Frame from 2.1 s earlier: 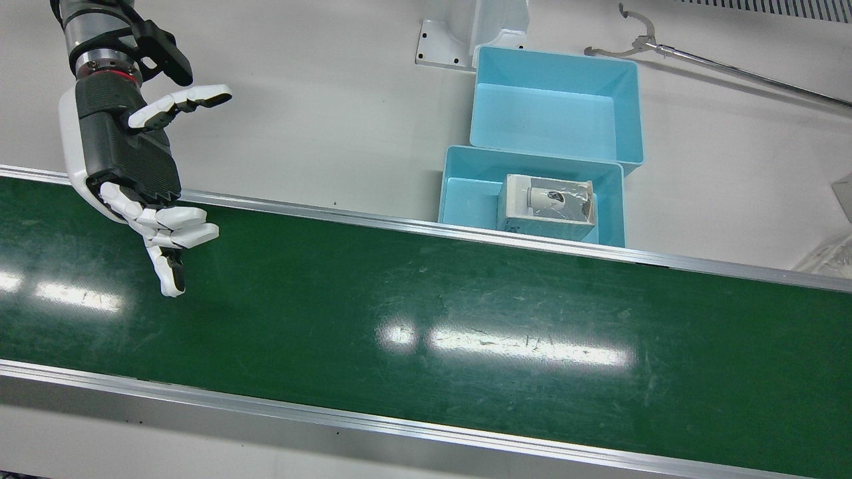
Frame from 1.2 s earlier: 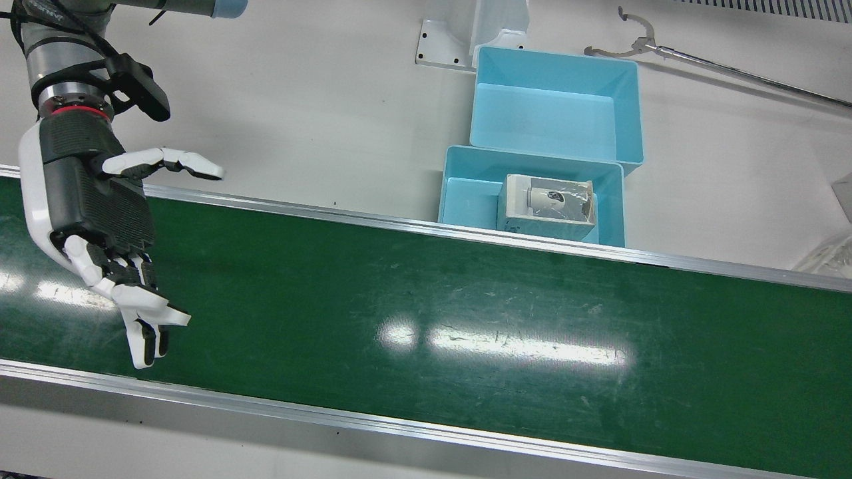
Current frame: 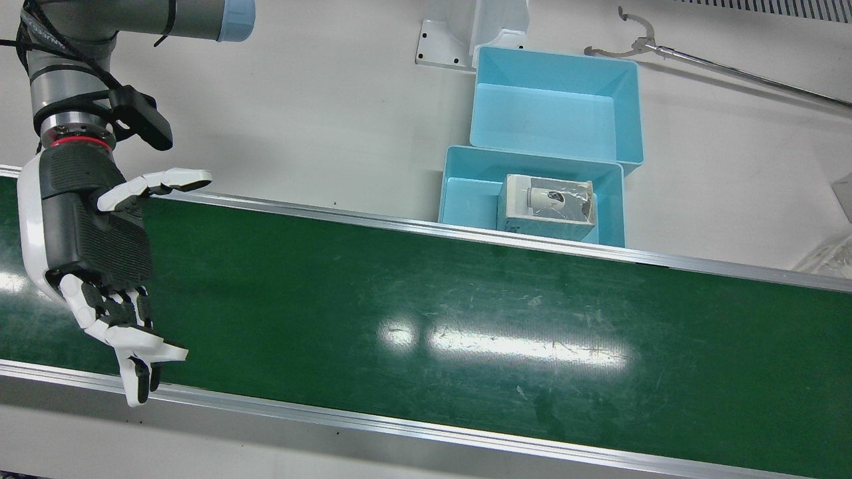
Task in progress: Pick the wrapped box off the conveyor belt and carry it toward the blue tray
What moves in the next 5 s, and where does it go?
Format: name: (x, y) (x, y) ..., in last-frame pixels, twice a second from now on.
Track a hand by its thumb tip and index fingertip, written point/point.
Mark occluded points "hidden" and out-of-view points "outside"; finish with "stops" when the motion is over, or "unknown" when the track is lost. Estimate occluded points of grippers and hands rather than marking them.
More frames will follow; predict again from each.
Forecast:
plastic-wrapped white box: hidden hidden hidden hidden hidden (847, 387) (838, 382) (827, 376) (812, 371) (797, 367) (781, 363)
five-fingered robot hand: (210, 178)/(186, 354) (226, 174)/(201, 347) (241, 169)/(216, 340) (252, 171)/(226, 338) (260, 177)/(231, 341) (267, 182)/(237, 343) (260, 189)/(230, 342) (254, 195)/(223, 342) (249, 201)/(216, 346) (244, 206)/(209, 350) (244, 206)/(206, 347)

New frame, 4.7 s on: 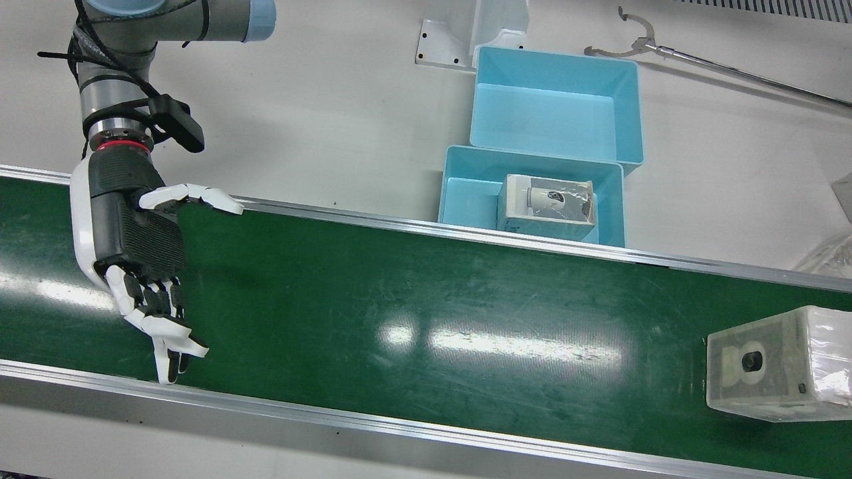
plastic-wrapped white box: (791, 365) (773, 361) (756, 357) (728, 353) (687, 347) (658, 343) (629, 339) (605, 335) (584, 332) (562, 329) (540, 326)
five-fingered robot hand: (242, 209)/(206, 351) (245, 203)/(206, 343) (248, 197)/(206, 335) (261, 201)/(216, 329) (275, 215)/(227, 326) (224, 202)/(170, 328) (174, 189)/(113, 330) (162, 186)/(106, 325) (171, 189)/(122, 321) (226, 216)/(185, 333) (282, 242)/(248, 345)

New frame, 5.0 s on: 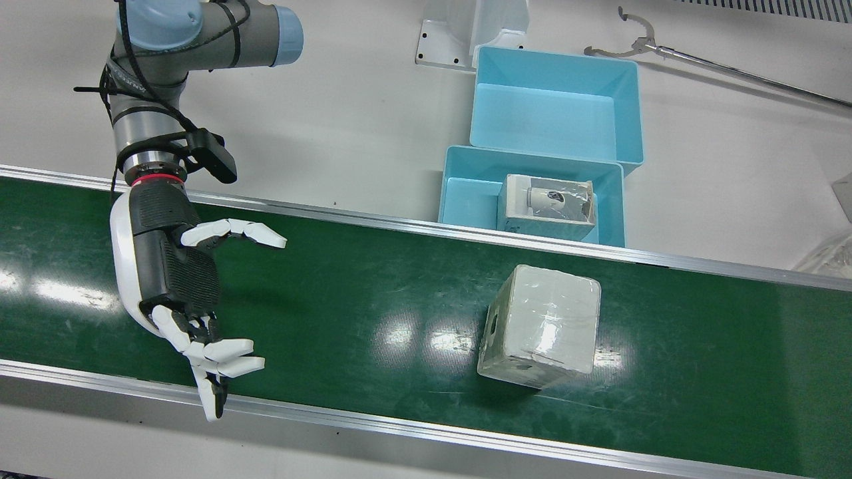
plastic-wrapped white box: (539, 326) (501, 320) (463, 315) (426, 309) (397, 306) (370, 302) (344, 299) (317, 295) (290, 291) (263, 264) (236, 219)
five-fingered robot hand: (285, 243)/(252, 346) (283, 237)/(247, 346) (280, 230)/(242, 347) (280, 225)/(240, 347) (289, 227)/(251, 348) (296, 228)/(261, 346) (302, 228)/(271, 342) (305, 229)/(275, 339) (307, 232)/(277, 337) (289, 208)/(249, 313) (255, 163)/(196, 269)

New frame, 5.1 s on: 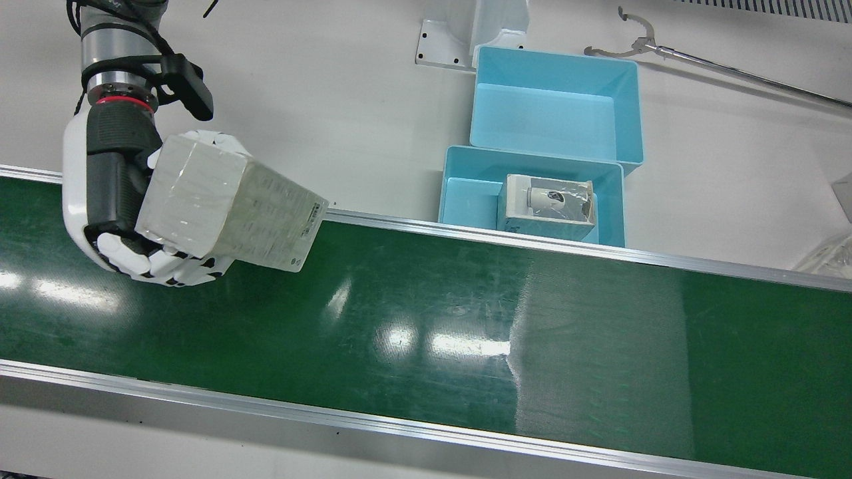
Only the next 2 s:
plastic-wrapped white box: (229, 208) (401, 146) (519, 116) (520, 149) (479, 194)
five-fingered robot hand: (246, 152)/(182, 258) (398, 93)/(378, 194) (516, 68)/(513, 159) (558, 79)/(552, 169) (562, 69)/(582, 173)

